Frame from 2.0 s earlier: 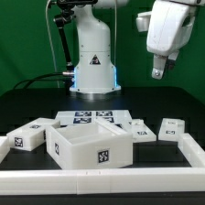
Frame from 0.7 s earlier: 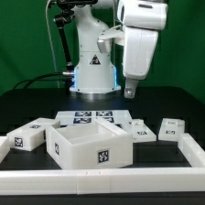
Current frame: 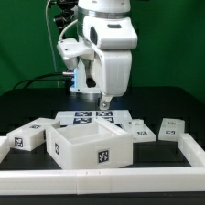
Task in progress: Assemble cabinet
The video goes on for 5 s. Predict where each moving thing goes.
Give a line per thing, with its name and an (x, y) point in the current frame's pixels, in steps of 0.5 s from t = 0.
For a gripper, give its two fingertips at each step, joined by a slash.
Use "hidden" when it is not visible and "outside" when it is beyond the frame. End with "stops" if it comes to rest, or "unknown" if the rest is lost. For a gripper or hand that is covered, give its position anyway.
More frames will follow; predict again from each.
gripper: (103, 104)/(92, 87) (101, 107)/(89, 89) (94, 112)/(80, 92) (93, 112)/(80, 92) (93, 113)/(80, 92) (86, 112)/(73, 99) (88, 120)/(73, 105) (86, 123)/(72, 107) (88, 127)/(73, 111) (89, 133)/(75, 117) (90, 138)/(76, 121)

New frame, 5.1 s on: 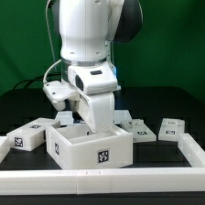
white cabinet body: (89, 144) (89, 144) (84, 144) (88, 145) (99, 147) (111, 149) (127, 149) (138, 150) (149, 151) (157, 151) (160, 151)
gripper: (90, 139)/(76, 121) (86, 134)/(80, 126) (83, 130)/(82, 129) (85, 130)/(84, 129) (111, 135)/(111, 133) (111, 135)/(111, 134) (139, 136)/(138, 135) (139, 137)/(139, 135) (156, 139)/(156, 137) (166, 138)/(165, 137) (160, 140)/(157, 132)

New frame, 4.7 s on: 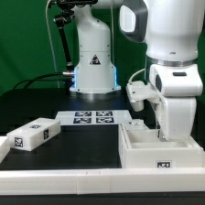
gripper: (164, 138)/(163, 136) (160, 134)/(155, 123) (159, 120)/(155, 106) (159, 117)/(156, 106) (163, 120)/(163, 109) (167, 124)/(167, 113) (168, 125)/(168, 114) (169, 128)/(169, 116) (170, 127)/(171, 119) (170, 125)/(170, 124) (170, 125)/(170, 124)

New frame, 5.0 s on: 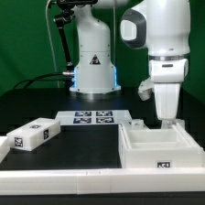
white cabinet door: (173, 130) (160, 118) (158, 117) (157, 116) (157, 115) (156, 116) (158, 116) (160, 118) (161, 121) (163, 123) (165, 126)
gripper: (170, 125)/(170, 124) (157, 112)/(156, 111) (154, 112)/(154, 111) (154, 109)/(153, 108) (153, 110)/(153, 109) (153, 110)/(152, 109) (156, 111)/(155, 110) (155, 112)/(155, 111) (156, 113)/(155, 112) (159, 118)/(158, 117) (159, 118)/(159, 117)

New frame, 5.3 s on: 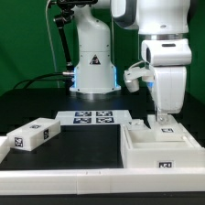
white cabinet door: (166, 128) (170, 135) (171, 137) (173, 138) stops
gripper: (161, 121)/(160, 120) (165, 129)/(164, 128) (167, 132)/(166, 131) (168, 133)/(167, 131) (169, 126)/(163, 115) (155, 97)/(153, 90) (152, 101)/(151, 92) (147, 107)/(139, 97) (146, 109)/(138, 98) (146, 119)/(137, 108) (140, 128)/(132, 114)

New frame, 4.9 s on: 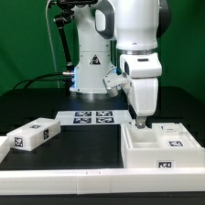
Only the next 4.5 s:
white cabinet door: (139, 131) (139, 131) (139, 130) (138, 127) (137, 119) (136, 111) (132, 108) (133, 113) (133, 113) (133, 115)
gripper: (140, 126)/(132, 113) (140, 131)/(132, 117) (137, 128)/(134, 121) (136, 125)/(135, 123) (137, 117)/(136, 116) (134, 102)/(134, 101) (131, 104)/(131, 103) (133, 108)/(132, 107) (132, 109)/(132, 107) (133, 110)/(132, 109)

